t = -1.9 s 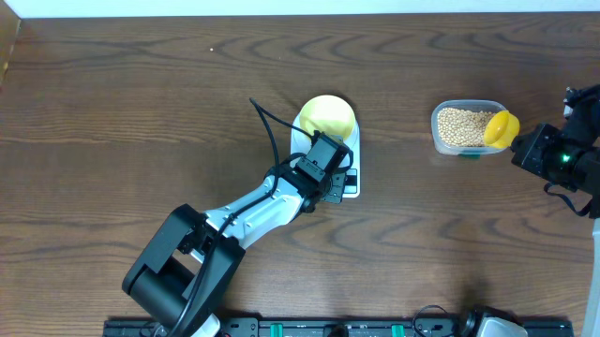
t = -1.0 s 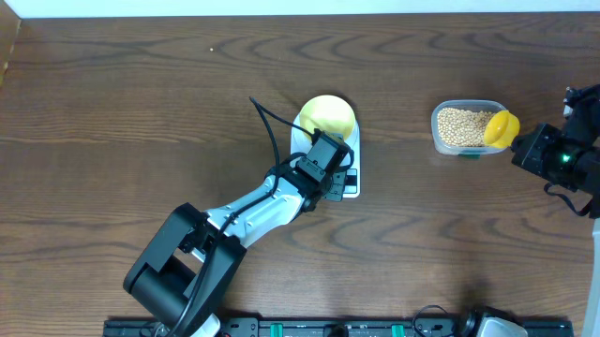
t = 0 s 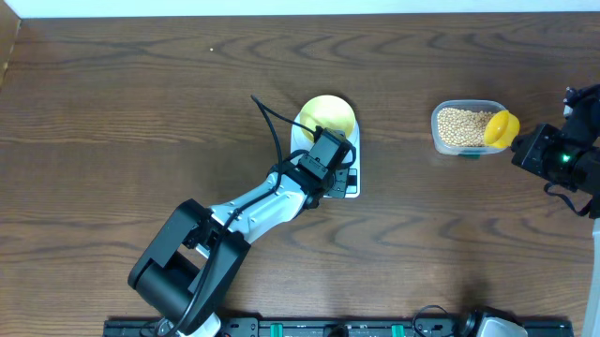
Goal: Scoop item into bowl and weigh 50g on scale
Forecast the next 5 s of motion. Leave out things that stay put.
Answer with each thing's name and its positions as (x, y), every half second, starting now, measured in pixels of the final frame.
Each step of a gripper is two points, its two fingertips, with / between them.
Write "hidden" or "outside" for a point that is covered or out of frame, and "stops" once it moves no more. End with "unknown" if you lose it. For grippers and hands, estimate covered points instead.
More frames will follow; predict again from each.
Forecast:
yellow measuring scoop: (502, 131) (502, 133) (502, 133) (502, 133) (502, 133) (502, 132) (505, 125) (510, 113) (520, 93) (530, 105) (530, 104)
robot's left gripper: (332, 175)/(334, 175) (330, 177)/(332, 177) (330, 177)/(331, 177) (328, 177)/(330, 178) (321, 177)/(323, 177) (300, 158)/(302, 158) (183, 183)/(233, 173) (179, 193)/(230, 184) (179, 193)/(230, 184) (183, 178)/(233, 168) (183, 178)/(233, 168)
robot's right gripper: (516, 142)/(516, 142) (516, 144)/(516, 144) (515, 144)/(515, 144) (515, 144)/(515, 144) (515, 144)/(515, 144) (515, 146)/(515, 146) (521, 129)/(521, 129) (523, 125)/(523, 125) (531, 108)/(531, 108) (537, 115)/(537, 115) (540, 111)/(540, 111)

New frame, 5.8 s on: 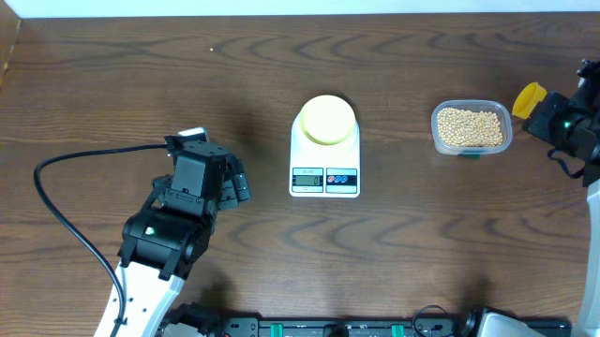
yellow measuring scoop: (531, 103) (522, 91) (517, 83) (511, 85) (512, 82) (512, 87) (515, 103) (502, 117) (485, 122) (478, 124) (477, 126)
robot's left gripper: (183, 178)/(233, 168) (183, 178)/(233, 168) (183, 178)/(233, 168) (237, 168)/(283, 174) (258, 171)/(299, 182) (248, 163)/(292, 175) stops
robot's right gripper: (538, 112)/(538, 112) (532, 101)/(532, 101) (527, 95)/(527, 95) (523, 97)/(523, 97) (524, 94)/(524, 94) (522, 98)/(522, 98) (528, 112)/(528, 112) (501, 122)/(501, 122) (481, 127)/(481, 127) (475, 130)/(475, 130) (484, 131)/(484, 131)

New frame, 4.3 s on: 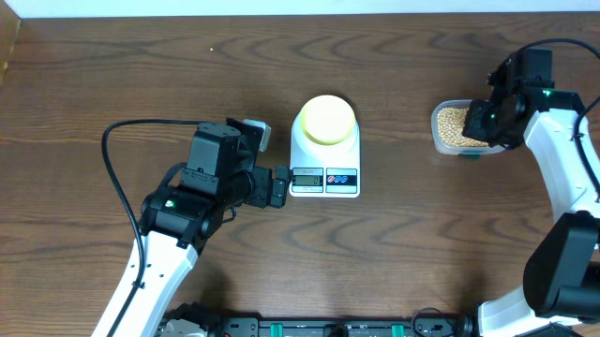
yellow measuring scoop: (478, 124) (477, 125) (476, 126) (476, 127) (479, 128) (485, 129) (498, 127) (497, 119) (492, 112) (455, 112) (428, 115)
robot's right gripper: (472, 129)/(472, 129) (482, 131)/(482, 131) (482, 132)/(482, 132) (484, 136)/(484, 136) (493, 134)/(493, 134) (503, 141)/(503, 141) (521, 146)/(521, 146) (522, 141)/(522, 141) (516, 134)/(516, 134) (481, 129)/(481, 129) (448, 130)/(448, 130)

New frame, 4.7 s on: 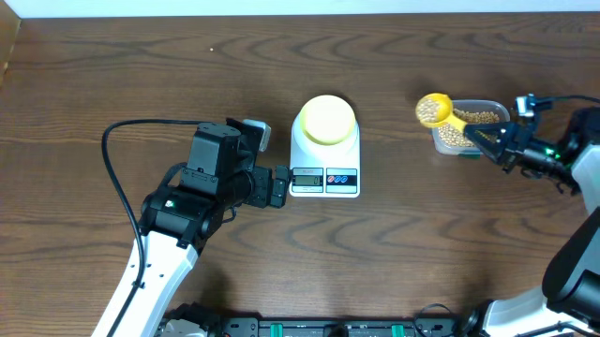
yellow measuring scoop: (439, 112) (421, 116) (405, 118) (397, 112) (387, 101) (366, 101) (352, 89) (340, 91) (333, 98) (335, 105) (337, 104)
robot's right gripper: (464, 129)/(464, 129) (441, 131)/(441, 131) (432, 132)/(432, 132) (428, 125)/(428, 125) (415, 113)/(415, 113) (392, 110)/(392, 110) (376, 98)/(376, 98) (352, 101)/(352, 101) (354, 109)/(354, 109) (356, 113)/(356, 113) (356, 116)/(356, 116)

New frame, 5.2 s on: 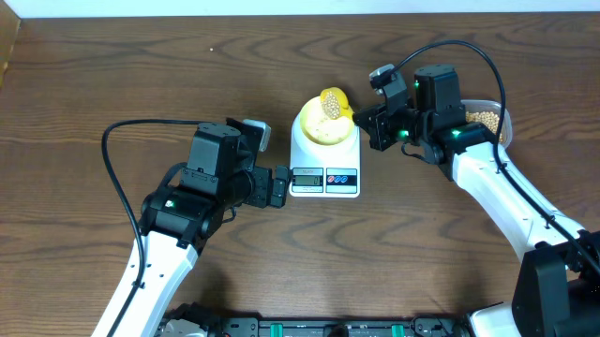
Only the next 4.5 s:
yellow measuring scoop: (337, 105) (335, 105) (331, 106) (329, 107) (327, 109) (329, 108) (332, 108) (375, 102) (418, 96) (461, 90)
robot's right gripper: (355, 116)/(355, 116) (354, 117)/(354, 117) (351, 119)/(351, 119) (345, 122)/(345, 122) (348, 121)/(348, 121) (349, 120)/(349, 120) (352, 121)/(352, 121) (357, 113)/(357, 113) (361, 108)/(361, 108) (470, 107)/(470, 107)

